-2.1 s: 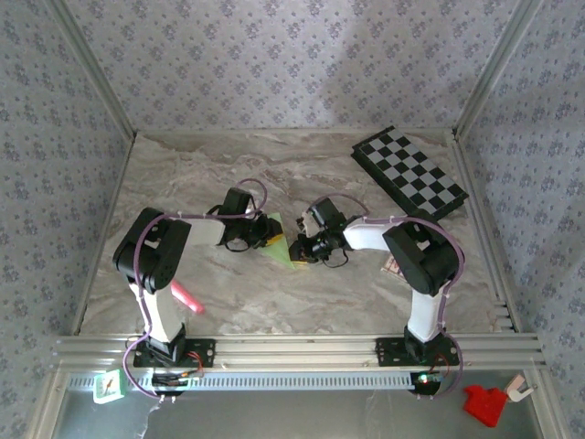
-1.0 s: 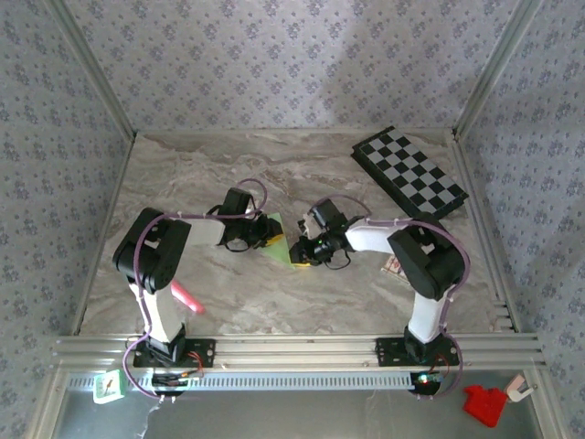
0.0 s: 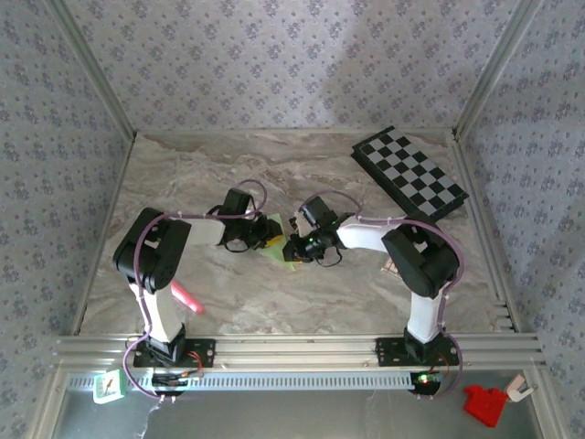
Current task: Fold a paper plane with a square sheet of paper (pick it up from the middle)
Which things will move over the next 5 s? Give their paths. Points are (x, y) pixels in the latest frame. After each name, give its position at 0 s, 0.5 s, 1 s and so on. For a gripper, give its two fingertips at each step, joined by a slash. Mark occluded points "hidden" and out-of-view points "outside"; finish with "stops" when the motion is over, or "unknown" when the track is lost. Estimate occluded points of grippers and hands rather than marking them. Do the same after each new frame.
robot's left gripper: (280, 238)/(283, 235) (280, 239)/(283, 236) (279, 239)/(283, 236) (279, 240)/(282, 237) (279, 240)/(283, 236) (280, 240)/(283, 236) (275, 234)/(278, 230) (273, 234)/(276, 231) (263, 227)/(266, 224) (247, 210)/(251, 207) (265, 218)/(268, 216)

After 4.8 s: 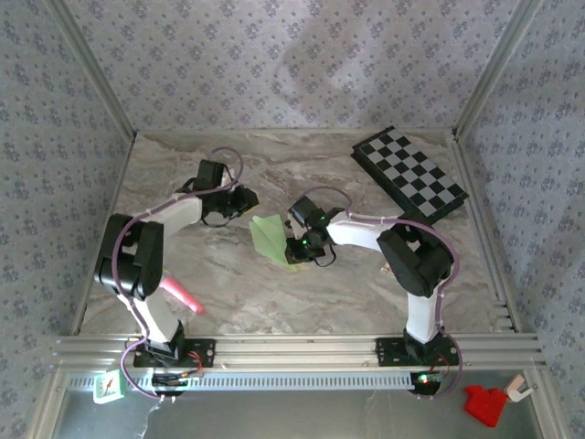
robot's left gripper: (254, 206)/(258, 203) (266, 228)/(267, 227) (264, 230)/(265, 229) (264, 230)/(265, 230) (264, 230)/(264, 230) (264, 230)/(264, 230) (263, 230)/(264, 230) (263, 230)/(264, 230) (260, 208)/(270, 200) (234, 230)/(252, 212) (231, 228)/(249, 209)
robot's right gripper: (292, 261)/(295, 261) (292, 261)/(295, 261) (286, 247)/(289, 247) (273, 239)/(274, 239) (275, 242)/(275, 242) (285, 253)/(286, 253) (291, 259)/(291, 259) (301, 270)/(301, 270) (290, 241)/(299, 242) (280, 230)/(287, 231) (278, 231)/(279, 231)

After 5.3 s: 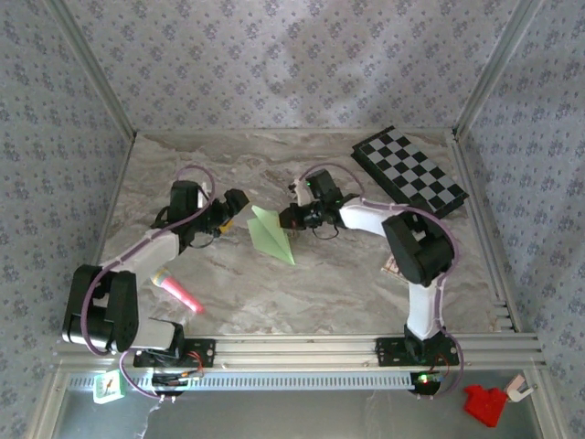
light green folded paper: (270, 234) (266, 200) (266, 190) (269, 187) (270, 187) (266, 188) (256, 189) (247, 200) (249, 213) (257, 221) (264, 225)
robot's left gripper: (233, 219)/(248, 201) (254, 204)/(263, 191) (267, 198)/(271, 191) (272, 196)/(275, 192) (272, 195)/(273, 192) (271, 197)/(272, 196) (263, 198)/(265, 197) (250, 211)/(252, 212) (253, 222)/(256, 224) (255, 225)/(261, 228) (277, 251)/(289, 253)
robot's right gripper: (279, 223)/(279, 224) (278, 192)/(278, 192) (275, 182)/(275, 182) (276, 179)/(276, 180) (278, 180)/(278, 181) (284, 180)/(288, 185) (322, 185)/(335, 188) (343, 199)/(358, 204) (349, 202)/(364, 208) stops

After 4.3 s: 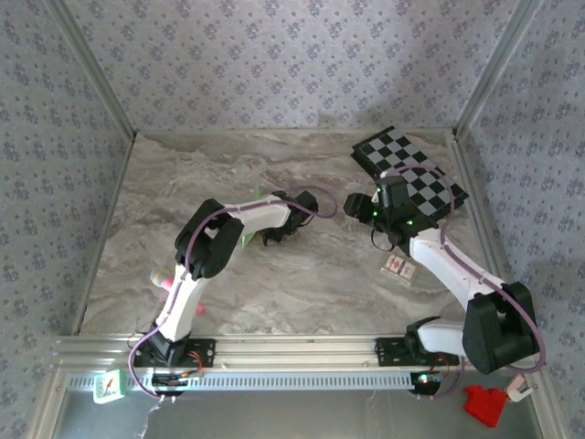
light green folded paper: (254, 219) (261, 224) (268, 228) (272, 229) (274, 228) (278, 231) (282, 236) (286, 241) (289, 243) stops
robot's left gripper: (254, 223)/(259, 227) (270, 242)/(282, 246) (285, 242)/(297, 243) (254, 232)/(265, 231) (254, 232)/(266, 230) (264, 233)/(273, 231) (266, 236)/(273, 234) (270, 242)/(277, 238) (278, 248)/(282, 246) (275, 251)/(278, 250) (278, 252)/(280, 250)
robot's right gripper: (349, 202)/(364, 208) (352, 205)/(367, 212) (351, 203)/(365, 210) (349, 203)/(363, 211) (341, 207)/(355, 214) (301, 213)/(310, 216) (277, 217)/(283, 219) (283, 226)/(289, 227) (287, 229)/(293, 231) (289, 227)/(297, 230) (309, 239)/(318, 248)

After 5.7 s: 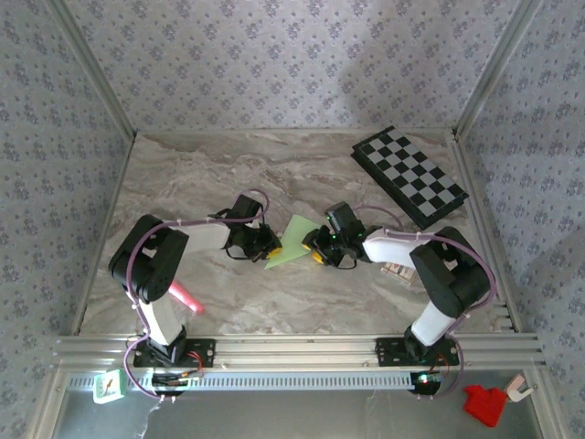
light green folded paper: (294, 241) (294, 241) (294, 241) (293, 242) (296, 240) (303, 237) (308, 236) (309, 235) (310, 236) stops
robot's left gripper: (278, 252)/(280, 250) (278, 252)/(280, 250) (278, 252)/(280, 250) (277, 252)/(280, 250) (273, 244)/(285, 239) (283, 244)/(297, 249) (291, 246)/(302, 257) (293, 248)/(301, 257) (296, 251)/(300, 255) (298, 253)/(300, 256) (300, 257)/(300, 257)
robot's right gripper: (305, 245)/(313, 254) (300, 246)/(307, 254) (296, 242)/(301, 249) (299, 247)/(300, 248) (304, 246)/(304, 246) (311, 241)/(311, 241) (311, 239)/(311, 239) (312, 238)/(312, 238) (311, 236)/(313, 238) (312, 234)/(319, 243) (311, 234)/(319, 244)

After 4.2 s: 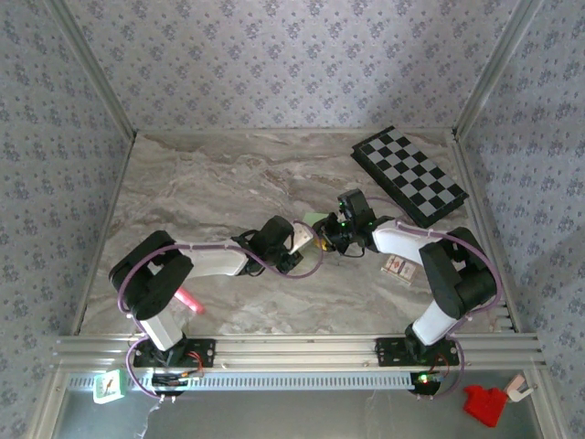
robot's right gripper: (311, 234)/(315, 240) (312, 232)/(319, 241) (312, 239)/(320, 248) (316, 244)/(319, 248) (315, 240)/(315, 241) (315, 243)/(315, 244) (314, 244)/(315, 245) (314, 246)/(315, 247) (309, 239)/(320, 251) (331, 217)/(346, 232) (341, 215)/(356, 231)

